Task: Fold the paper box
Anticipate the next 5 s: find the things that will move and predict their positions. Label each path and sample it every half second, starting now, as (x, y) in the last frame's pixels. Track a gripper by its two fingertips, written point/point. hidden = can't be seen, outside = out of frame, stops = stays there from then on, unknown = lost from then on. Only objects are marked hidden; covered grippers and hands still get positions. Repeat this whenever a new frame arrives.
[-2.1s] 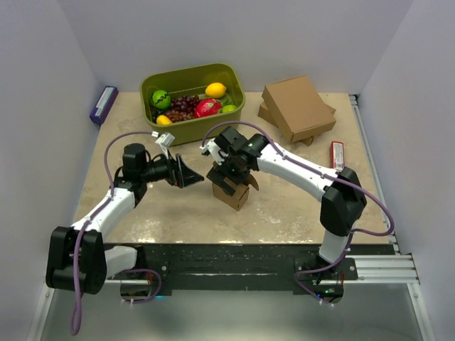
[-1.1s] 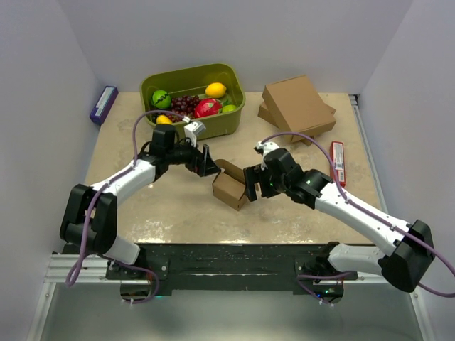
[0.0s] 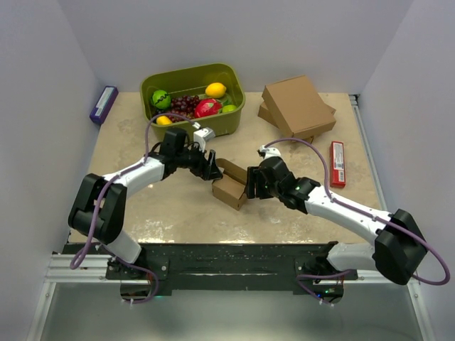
robot's left gripper: (212, 168)/(222, 176) (209, 162)/(222, 172) (209, 155)/(222, 165) (208, 158)/(219, 166) (215, 164)/(217, 165) (221, 169)/(221, 169) (222, 164)/(222, 164) (222, 157)/(224, 158) (213, 163)/(230, 170) (211, 179)/(224, 183) (215, 179)/(224, 183)
robot's right gripper: (245, 190)/(260, 188) (248, 189)/(262, 187) (252, 187)/(265, 185) (249, 180)/(262, 177) (253, 178)/(255, 178) (252, 179)/(252, 179) (251, 174)/(252, 174) (252, 168)/(252, 168) (251, 170)/(251, 170) (250, 171)/(251, 171) (245, 168)/(260, 166)

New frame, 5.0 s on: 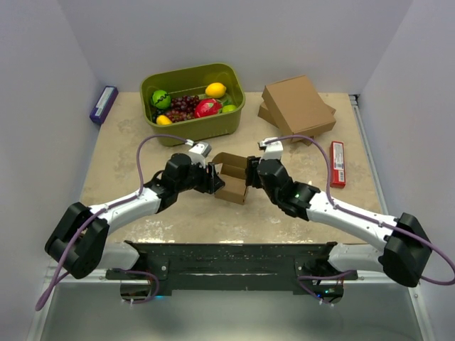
small brown paper box: (234, 178) (234, 178) (234, 178) (233, 188) (229, 194) stops
robot's right gripper: (246, 169)/(260, 168) (225, 137)/(241, 134) (235, 150)/(247, 148) (232, 175)/(241, 173) (228, 177)/(240, 173) (245, 167)/(261, 166) (243, 186)/(255, 185) (244, 196)/(254, 195) (244, 197)/(248, 197) (243, 195)/(243, 195) (241, 196)/(242, 196)

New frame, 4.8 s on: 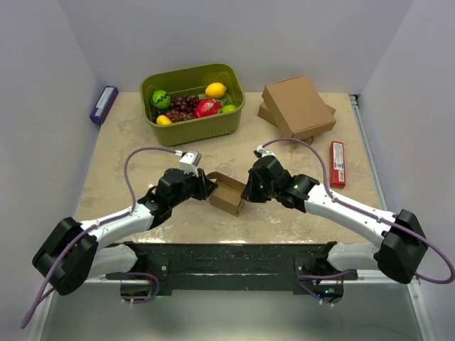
robot's left gripper: (214, 183)/(217, 184) (213, 183)/(216, 184) (213, 183)/(216, 184) (213, 183)/(216, 184) (210, 183)/(221, 188) (202, 182)/(216, 189) (200, 186)/(212, 195) (203, 189)/(212, 196) (199, 181)/(212, 192) (206, 182)/(211, 187) (211, 184)/(211, 184)

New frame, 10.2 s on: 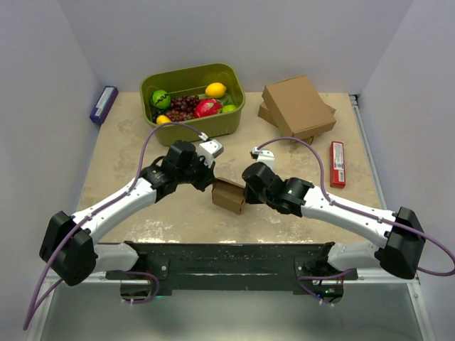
robot's left gripper: (215, 180)/(215, 180) (216, 182)/(216, 182) (214, 188)/(214, 188) (212, 189)/(219, 194) (204, 187)/(220, 203) (202, 173)/(213, 182) (208, 174)/(215, 178) (209, 178)/(214, 181) (209, 179)/(214, 182) (209, 184)/(214, 187) (210, 185)/(214, 188)
robot's right gripper: (245, 192)/(246, 192) (246, 192)/(246, 192) (244, 200)/(244, 200) (241, 202)/(251, 200) (238, 200)/(264, 194) (243, 187)/(262, 188) (241, 191)/(253, 192) (241, 194)/(251, 195) stops

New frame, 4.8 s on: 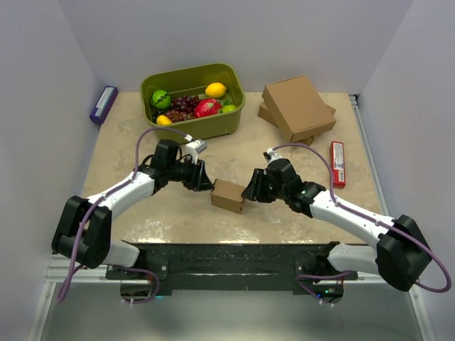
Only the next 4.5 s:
small brown paper box: (229, 196) (229, 196) (228, 197) (227, 197) (228, 196) (234, 176) (238, 174) stops
robot's left gripper: (210, 185)/(214, 187) (211, 185)/(215, 188) (209, 178)/(218, 183) (212, 177)/(220, 181) (215, 182)/(218, 183) (223, 167)/(225, 168) (228, 166)/(230, 168) (215, 178)/(230, 187) (194, 157)/(213, 165) (170, 134)/(193, 139)
robot's right gripper: (243, 194)/(250, 195) (244, 195)/(249, 195) (241, 194)/(254, 196) (237, 193)/(249, 195) (237, 194)/(243, 196) (241, 188)/(246, 188) (244, 189)/(249, 188) (236, 184)/(253, 179) (245, 169)/(266, 164) (279, 148)/(302, 148)

